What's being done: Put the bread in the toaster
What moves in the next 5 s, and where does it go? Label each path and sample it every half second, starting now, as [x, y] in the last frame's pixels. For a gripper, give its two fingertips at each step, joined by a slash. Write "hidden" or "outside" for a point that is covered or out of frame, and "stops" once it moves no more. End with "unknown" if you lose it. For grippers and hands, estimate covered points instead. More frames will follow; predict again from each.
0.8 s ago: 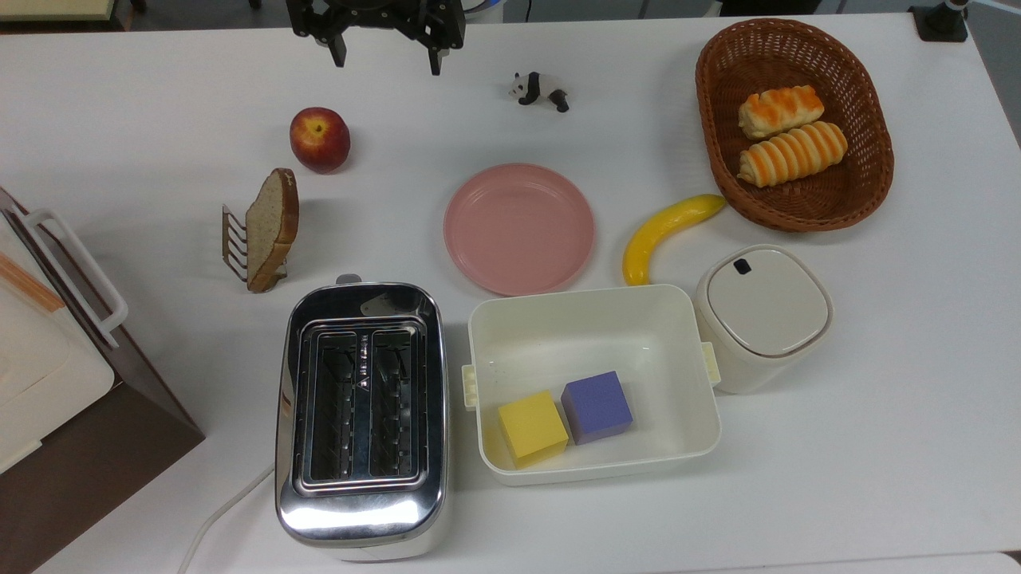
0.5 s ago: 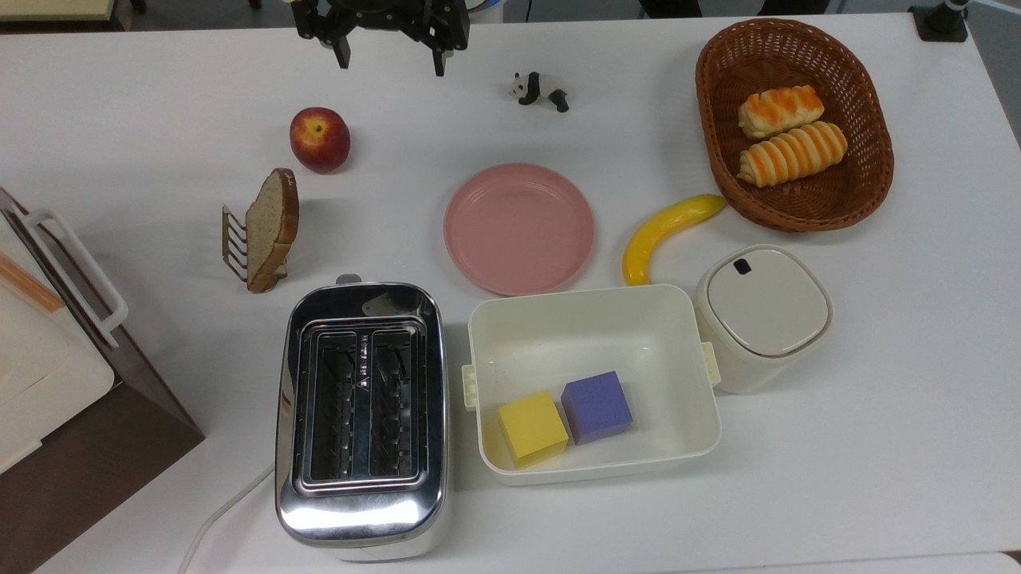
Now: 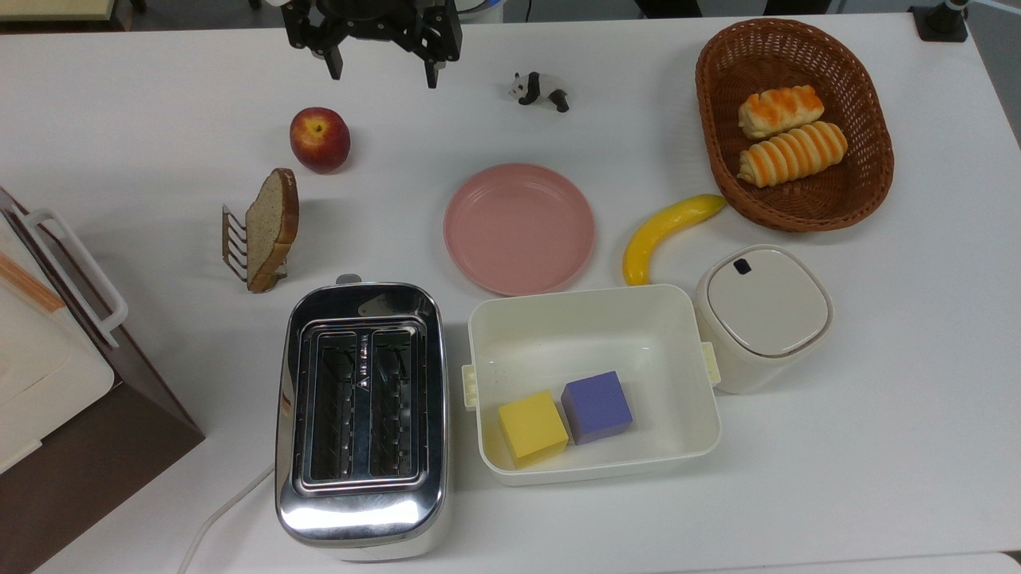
slice of bread: [271, 230] [271, 230] [271, 230] [271, 230] [270, 230] [260, 230] [227, 222] [214, 245] [295, 342] [342, 386] [319, 358]
gripper: [342, 71]/[430, 79] [335, 77]/[424, 84] [310, 109]/[397, 112] [268, 157]/[351, 157] [265, 200]/[337, 198] [261, 198]/[276, 196] [224, 177]/[235, 177] [216, 177]/[227, 179] [288, 278]/[299, 280] [364, 326]/[374, 328] [332, 299]/[342, 299]

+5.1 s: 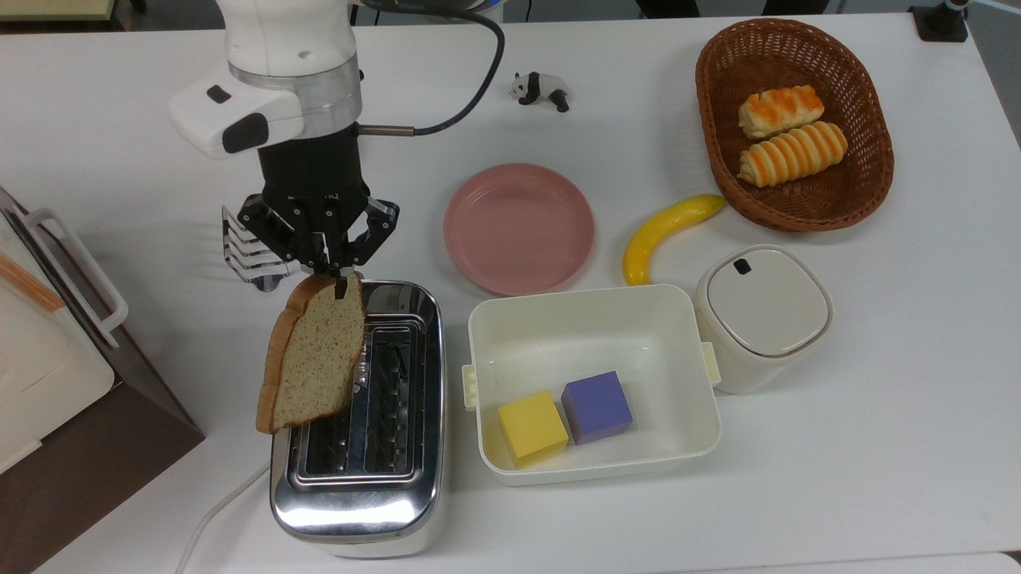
slice of bread: [313, 351] [324, 335] [322, 383] [328, 388] [329, 389] [327, 390] [327, 385] [331, 365] [326, 357] [319, 385] [317, 389]
gripper: [328, 293]/[338, 293] [327, 290]/[371, 294] [307, 282]/[398, 290] [298, 288]/[391, 297] [283, 312]/[378, 325] [315, 338]/[365, 345] [331, 342]/[344, 345] [339, 316]/[351, 318] [337, 300]/[357, 304] [263, 288]/[349, 317] [293, 213]/[380, 240]

